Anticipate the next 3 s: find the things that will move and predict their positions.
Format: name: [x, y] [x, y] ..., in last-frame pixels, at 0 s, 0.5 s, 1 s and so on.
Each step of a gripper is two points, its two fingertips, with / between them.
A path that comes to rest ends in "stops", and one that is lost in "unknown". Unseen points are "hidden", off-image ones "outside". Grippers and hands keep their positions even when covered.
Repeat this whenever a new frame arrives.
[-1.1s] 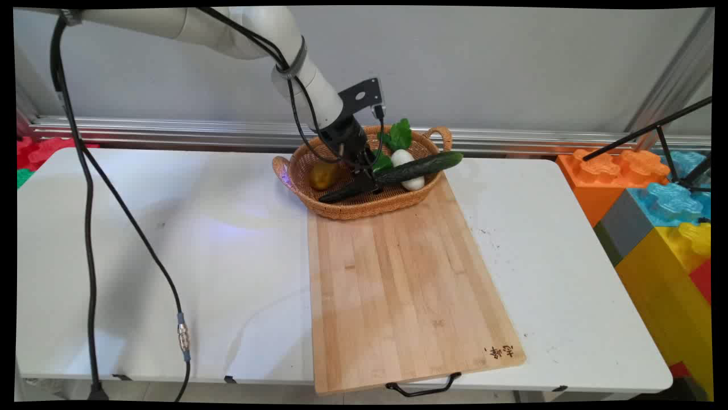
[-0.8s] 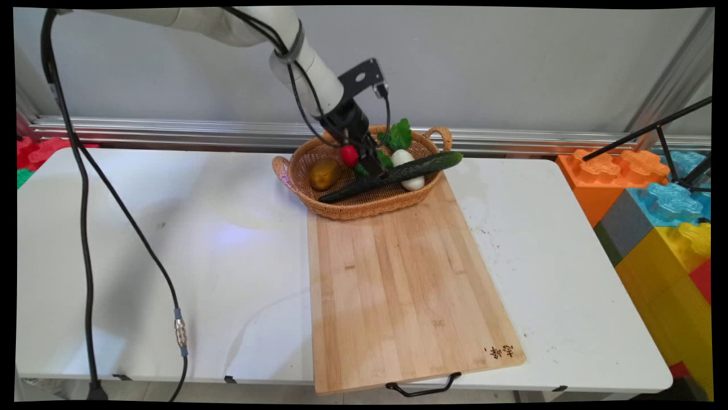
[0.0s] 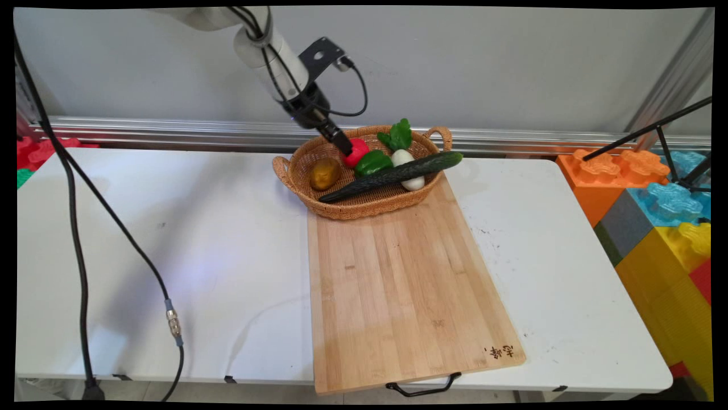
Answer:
yellow-brown potato: [325, 174] [325, 174] [325, 174] [325, 169] [342, 147] [385, 142] [428, 176]
black robot gripper: [348, 154]/[340, 130] [339, 170]/[331, 148] [340, 181]/[331, 161] [335, 173]/[328, 159] [352, 151]/[345, 139] [395, 147]/[388, 134] [438, 182]/[431, 167]

